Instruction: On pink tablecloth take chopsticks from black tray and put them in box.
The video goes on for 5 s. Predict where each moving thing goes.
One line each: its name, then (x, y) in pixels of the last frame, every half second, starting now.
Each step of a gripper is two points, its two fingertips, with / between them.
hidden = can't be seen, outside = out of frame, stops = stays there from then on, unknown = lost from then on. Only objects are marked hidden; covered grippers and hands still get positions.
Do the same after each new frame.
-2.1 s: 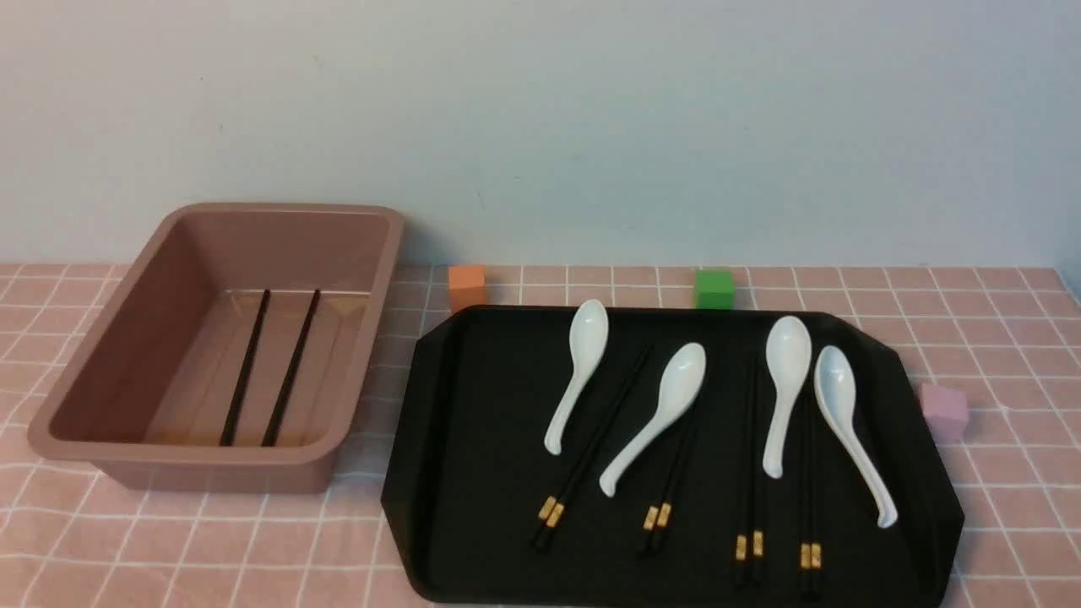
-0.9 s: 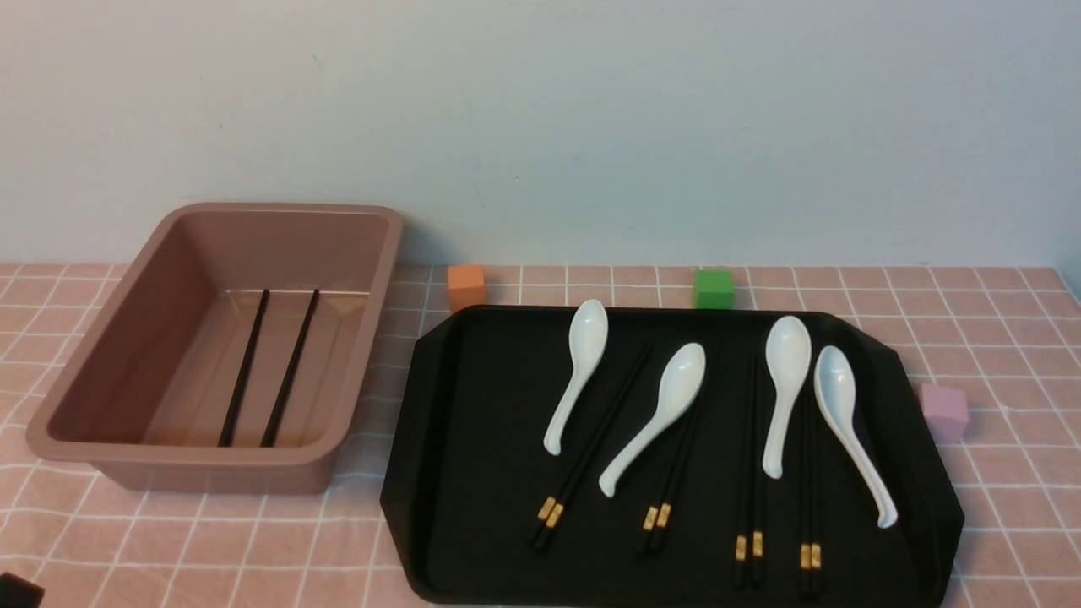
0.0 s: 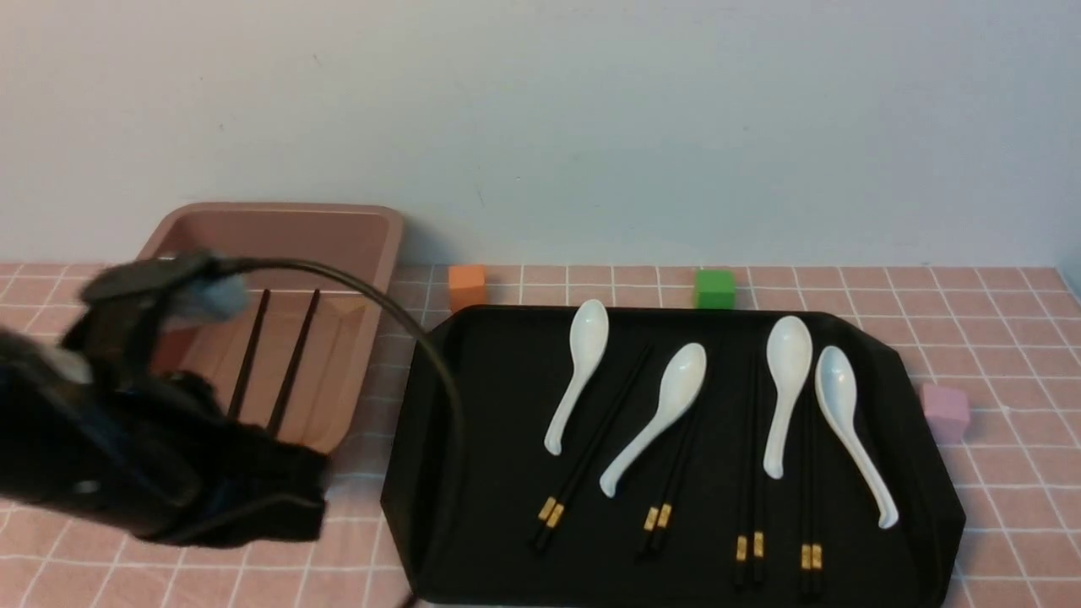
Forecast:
pair of black chopsticks with gold bands: (591, 449) (591, 449) (591, 449) (591, 449) (593, 449) (594, 432) (550, 375) (384, 306) (237, 296) (246, 310) (262, 361)
robot's left gripper: (301, 520)/(303, 520) (555, 541)/(557, 542) (540, 503)/(584, 528) (546, 494)/(586, 520) (551, 505)/(580, 521) (552, 510)/(568, 518) (549, 440)/(568, 447) (281, 353)/(303, 353) (212, 407)/(233, 405) (219, 384)/(239, 384) (200, 369)/(247, 365)

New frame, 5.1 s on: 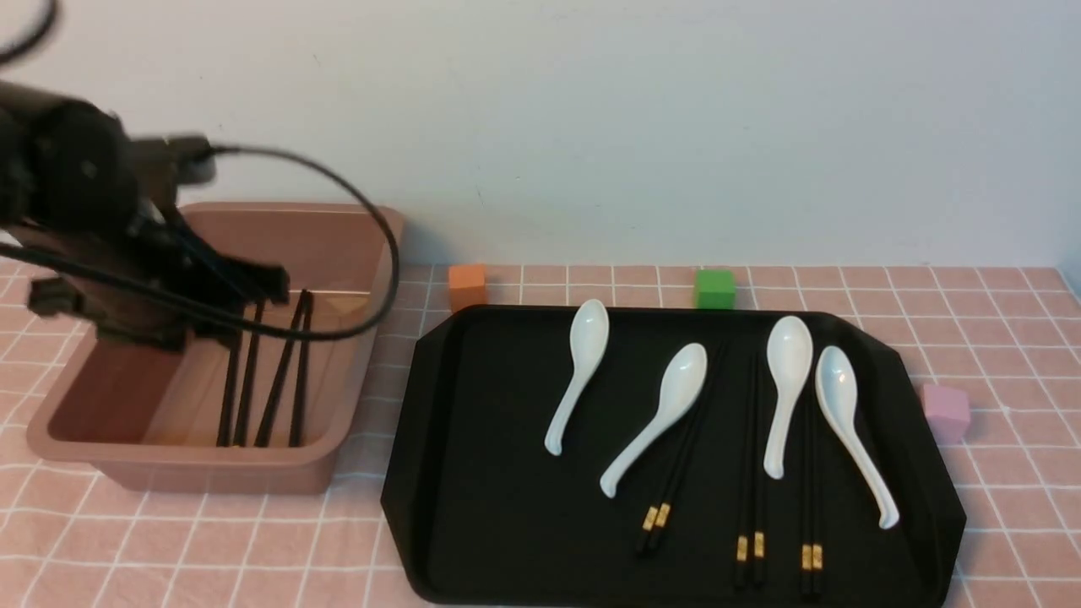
robot's left gripper: (188, 340)/(240, 336) (122, 251)/(122, 251) (75, 489)/(75, 489) (107, 548)/(107, 548) outside outside outside stops

